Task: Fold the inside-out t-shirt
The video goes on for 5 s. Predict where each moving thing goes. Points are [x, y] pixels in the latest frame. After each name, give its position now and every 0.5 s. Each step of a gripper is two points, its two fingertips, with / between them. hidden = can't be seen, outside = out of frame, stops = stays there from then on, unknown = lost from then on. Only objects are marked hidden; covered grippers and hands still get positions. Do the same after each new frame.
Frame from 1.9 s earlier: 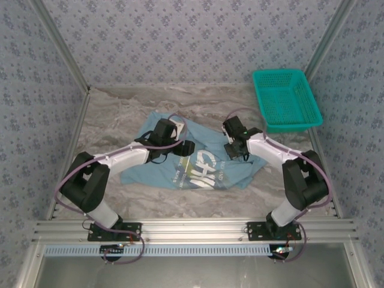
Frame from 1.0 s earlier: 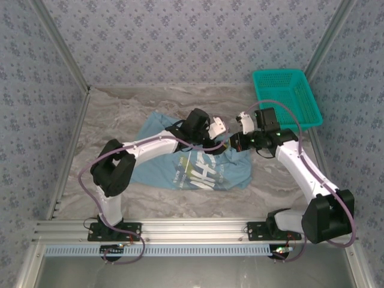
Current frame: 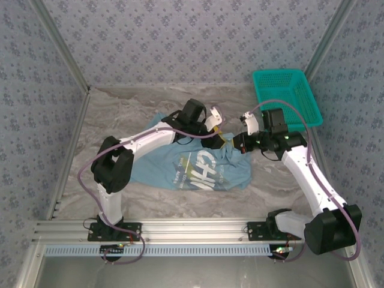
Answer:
robot's left gripper: [221, 135]/[225, 143] [221, 135]/[224, 142] [219, 139]/[219, 139] [212, 136]/[212, 136] [204, 136]/[204, 136] [190, 132]/[198, 134] [195, 132]/[203, 136] [205, 131]/[211, 133] [207, 130]/[207, 130] [205, 136]/[205, 136] [204, 139]/[204, 139]
robot's right gripper: [232, 142]/[233, 142] [232, 141]/[232, 141] [242, 136]/[252, 134] [219, 144]/[228, 141] [225, 139]/[226, 139] [226, 131]/[226, 131] [225, 130]/[225, 130] [223, 131]/[223, 131] [233, 130]/[233, 130] [233, 134]/[239, 132] [223, 147]/[231, 141]

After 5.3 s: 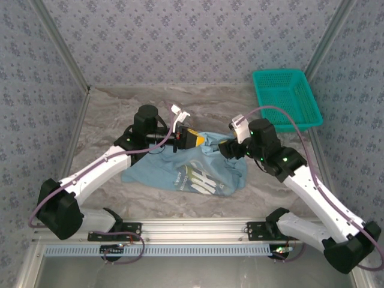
robot's left gripper: [204, 139]/[204, 139] [200, 135]/[200, 135] [188, 126]/[192, 128] [192, 130]/[198, 135] [205, 130]/[209, 135] [208, 129]/[210, 132] [208, 129]/[208, 129] [199, 125]/[199, 125] [200, 128]/[200, 128] [199, 124]/[199, 124] [185, 123]/[194, 127]
robot's right gripper: [221, 143]/[235, 135] [223, 137]/[223, 137] [219, 126]/[219, 126] [216, 125]/[217, 125] [217, 126]/[217, 126] [217, 127]/[217, 127] [223, 122]/[223, 122] [225, 131]/[233, 128] [209, 149]/[214, 145] [206, 149]/[207, 148] [204, 143]/[204, 142]

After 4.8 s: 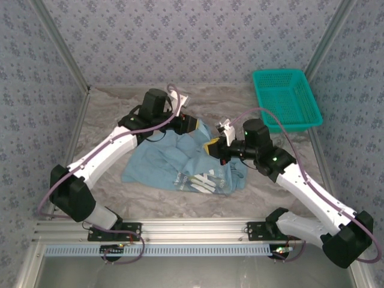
robot's left gripper: [194, 121]/[198, 122] [186, 135]/[194, 143] [202, 141]/[203, 143] [202, 150]/[202, 150] [200, 153]/[200, 153] [195, 151]/[195, 151] [190, 153]/[190, 153] [175, 173]/[184, 179] [168, 156]/[179, 154] [183, 158]/[183, 158] [205, 136]/[205, 136]
robot's right gripper: [205, 146]/[205, 146] [202, 140]/[202, 140] [202, 140]/[202, 140] [225, 124]/[234, 123] [203, 137]/[213, 138] [199, 135]/[199, 135] [219, 130]/[221, 130] [200, 153]/[205, 152] [195, 167]/[198, 166] [201, 157]/[205, 155] [220, 135]/[228, 131]

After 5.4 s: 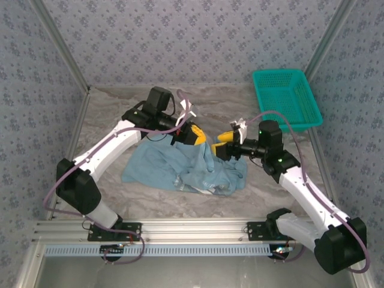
robot's left gripper: [205, 140]/[205, 140] [205, 139]/[205, 139] [202, 132]/[202, 132] [189, 126]/[190, 126] [205, 131]/[206, 132] [191, 128]/[198, 131] [169, 129]/[177, 131] [167, 128]/[175, 130] [167, 128]/[175, 130] [167, 129]/[175, 130] [161, 130]/[170, 131]
robot's right gripper: [211, 146]/[218, 138] [205, 150]/[211, 143] [205, 162]/[211, 159] [215, 159]/[215, 159] [233, 159]/[234, 159] [236, 160]/[245, 161] [227, 172]/[235, 169] [225, 173]/[233, 170] [226, 176]/[234, 174] [227, 174]/[232, 172] [232, 167]/[232, 167]

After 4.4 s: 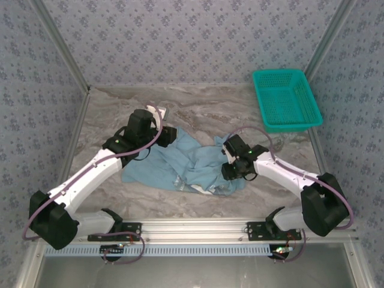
light blue printed t-shirt: [185, 164] [186, 164] [187, 164] [189, 163] [191, 163] [193, 161] [200, 121] [211, 138] stops
robot's left gripper: [167, 128]/[175, 130] [166, 130]/[174, 131] [124, 152]/[136, 147] [137, 152]/[148, 147] [171, 128]/[183, 129] [180, 122]/[180, 122] [131, 80]/[131, 80] [142, 127]/[142, 127] [143, 127]/[152, 124] [153, 152]/[164, 149] [157, 155]/[164, 153]
robot's right gripper: [226, 175]/[232, 173] [230, 171]/[230, 171] [245, 149]/[245, 149] [256, 139]/[256, 139] [251, 143]/[251, 143] [256, 136]/[256, 136] [272, 105]/[272, 105] [267, 128]/[267, 128] [256, 129]/[256, 129] stops

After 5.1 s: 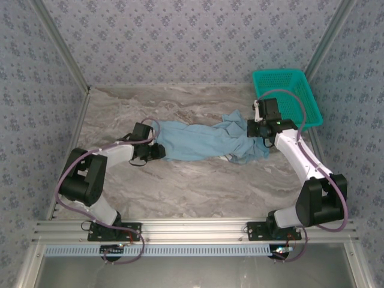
light blue printed t-shirt: [212, 140] [205, 122] [195, 104] [193, 122] [192, 139] [202, 151] [205, 149] [201, 149] [192, 148] stops
robot's left gripper: [158, 155]/[163, 154] [157, 146]/[157, 146] [104, 79]/[104, 79] [76, 70]/[76, 70] [109, 74]/[109, 74] [119, 94]/[130, 91] [151, 135]/[160, 131] [146, 141]/[155, 137] [132, 146]/[141, 140] [134, 139]/[144, 134] [133, 142]/[142, 137]
robot's right gripper: [254, 127]/[254, 127] [255, 124]/[255, 124] [292, 73]/[293, 73] [332, 66]/[333, 66] [260, 49]/[260, 49] [223, 94]/[232, 90] [235, 138]/[248, 137] [223, 141]/[234, 141] [212, 136]/[224, 137] [224, 111]/[236, 114] [226, 104]/[236, 108]

